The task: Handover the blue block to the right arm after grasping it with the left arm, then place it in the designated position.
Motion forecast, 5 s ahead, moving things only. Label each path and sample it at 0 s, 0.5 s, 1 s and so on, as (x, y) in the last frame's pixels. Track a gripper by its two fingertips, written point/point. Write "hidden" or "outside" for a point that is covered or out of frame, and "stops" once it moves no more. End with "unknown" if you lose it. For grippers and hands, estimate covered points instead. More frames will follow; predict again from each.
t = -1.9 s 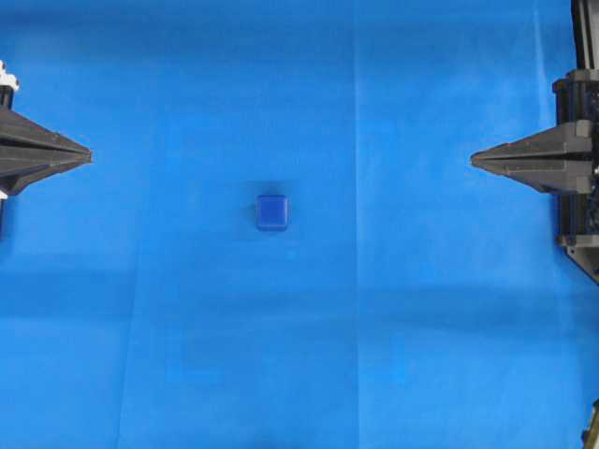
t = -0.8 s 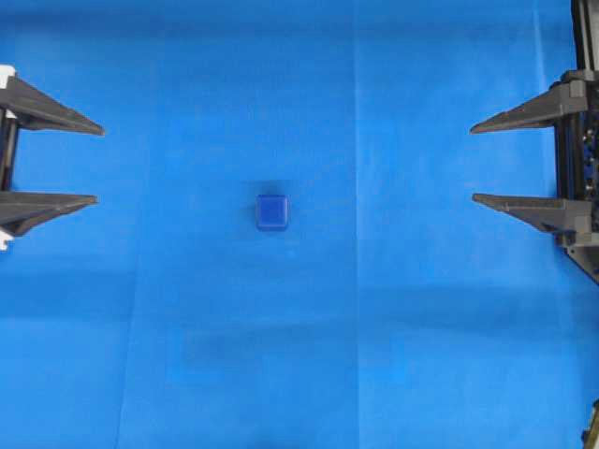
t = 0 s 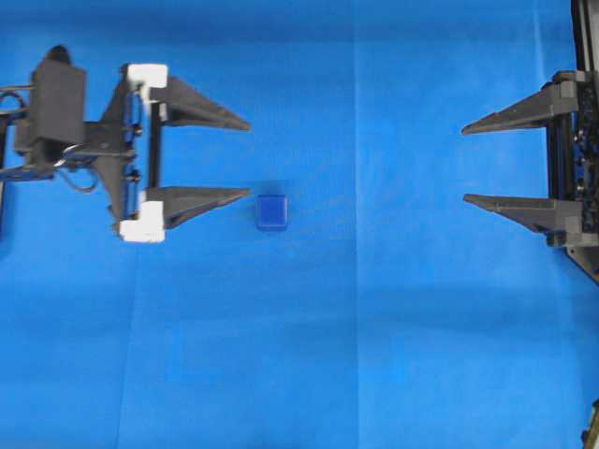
robot's left gripper: (250, 118)/(248, 200) (269, 113)/(271, 192) (283, 142)/(286, 213) (277, 150)/(280, 219) (277, 151)/(281, 220) (277, 150)/(281, 219) (277, 150)/(281, 220) (280, 156)/(284, 223) (280, 173)/(284, 234) (276, 185)/(280, 243) (277, 187)/(281, 244)
robot's right gripper: (477, 208)/(469, 120) (474, 209)/(467, 122) (474, 209)/(466, 122) (472, 210)/(465, 124) (472, 211)/(464, 124) (472, 211)/(464, 124) (470, 212)/(463, 125) (470, 212)/(462, 126) (462, 215)/(455, 130) (459, 214)/(452, 130) (457, 213)/(451, 130)

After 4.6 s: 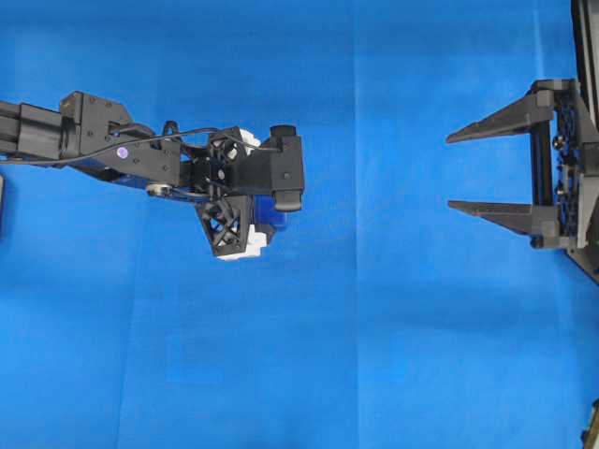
blue block: (271, 212) (271, 212) (271, 211) (268, 212) (265, 205) (259, 192) (252, 181) (252, 181) (252, 181) (252, 181) (260, 179)
robot's left gripper: (276, 186)/(280, 243) (277, 187)/(281, 244) (276, 201)/(278, 233) (272, 204)/(274, 237) (275, 194)/(275, 230) (270, 178)/(270, 219) (263, 167)/(263, 209) (263, 166)/(263, 209) (263, 167)/(263, 209) (263, 167)/(263, 209) (279, 167)/(278, 212)

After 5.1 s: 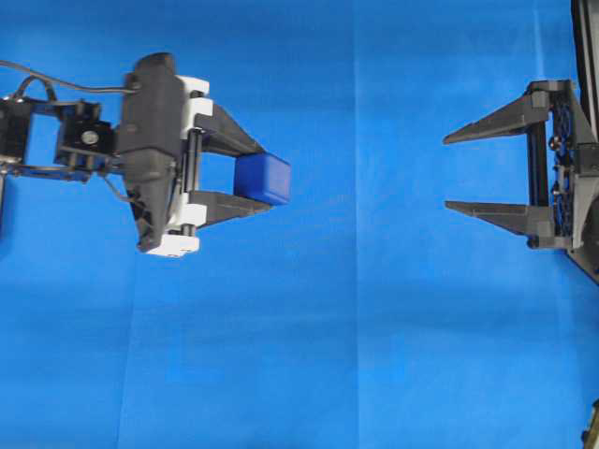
blue block: (262, 179) (247, 171) stops
robot's left gripper: (275, 164)/(274, 209) (258, 155)/(256, 201) stops
robot's right gripper: (454, 214)/(449, 131) (454, 214)/(449, 131) (455, 213)/(449, 130) (455, 215)/(449, 130) (455, 230)/(451, 150) (453, 224)/(454, 163) stops

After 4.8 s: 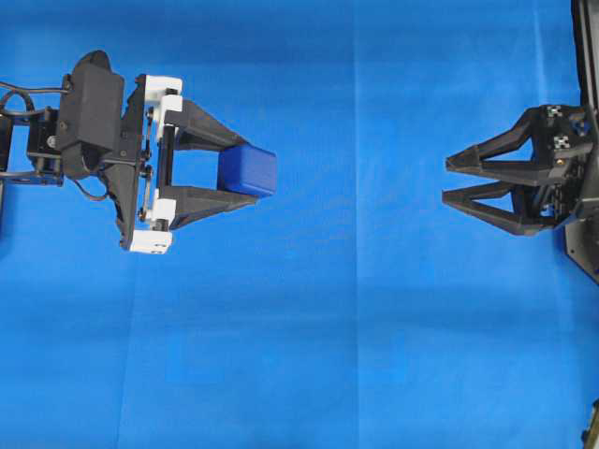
blue block: (247, 171) (247, 171) (247, 171) (247, 171) (246, 171) (246, 170) (246, 170) (246, 170) (246, 172) (261, 173) (324, 173)
robot's left gripper: (258, 154)/(256, 199) (258, 154)/(256, 199) (258, 154)/(256, 199) (258, 154)/(256, 199) (257, 155)/(255, 200) (256, 154)/(255, 199) (256, 152)/(255, 197) (256, 154)/(255, 199) (257, 153)/(255, 201) (259, 140)/(255, 219) (255, 142)/(251, 222)
robot's right gripper: (451, 219)/(456, 167) (445, 221)/(447, 169) (388, 227)/(380, 175) (309, 229)/(289, 179) (265, 220)/(240, 172) (255, 220)/(229, 173) (250, 191)/(236, 169) (250, 192)/(235, 170) (251, 193)/(236, 171) (264, 197)/(250, 175) (362, 194)/(354, 170)

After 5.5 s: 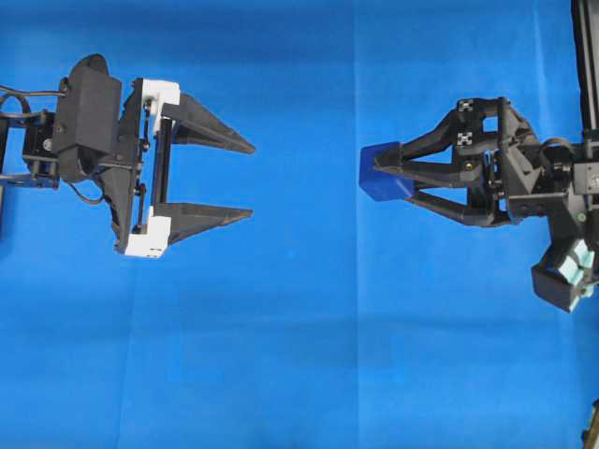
blue block: (387, 172) (386, 182) (387, 192) (387, 195) (387, 195) (387, 195) (387, 195) (401, 198) (412, 201) (399, 208) (376, 219)
robot's right gripper: (393, 195)/(384, 172) (393, 201)/(385, 174) (392, 216)/(387, 178) (390, 216)/(386, 179) (390, 216)/(386, 179) (390, 216)/(386, 179) (390, 216)/(386, 179) (401, 219)/(399, 186) (410, 221)/(409, 188) (409, 220)/(408, 188) (396, 228)/(394, 196)

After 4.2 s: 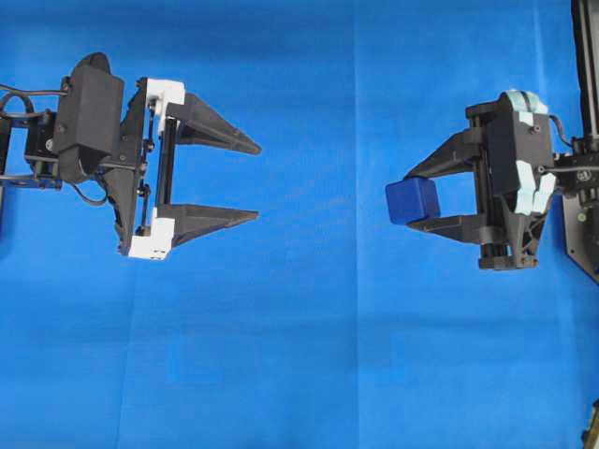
blue block: (413, 201) (390, 212) (366, 223) (335, 230) (300, 235) (294, 232) (288, 230) (285, 227) (305, 224) stops
robot's right gripper: (410, 221)/(409, 188) (408, 221)/(407, 189) (375, 238)/(374, 207) (327, 247)/(327, 219) (295, 254)/(294, 227) (283, 254)/(282, 228) (281, 249)/(281, 224) (278, 247)/(278, 221) (277, 261)/(278, 206) (286, 260)/(286, 206) unknown

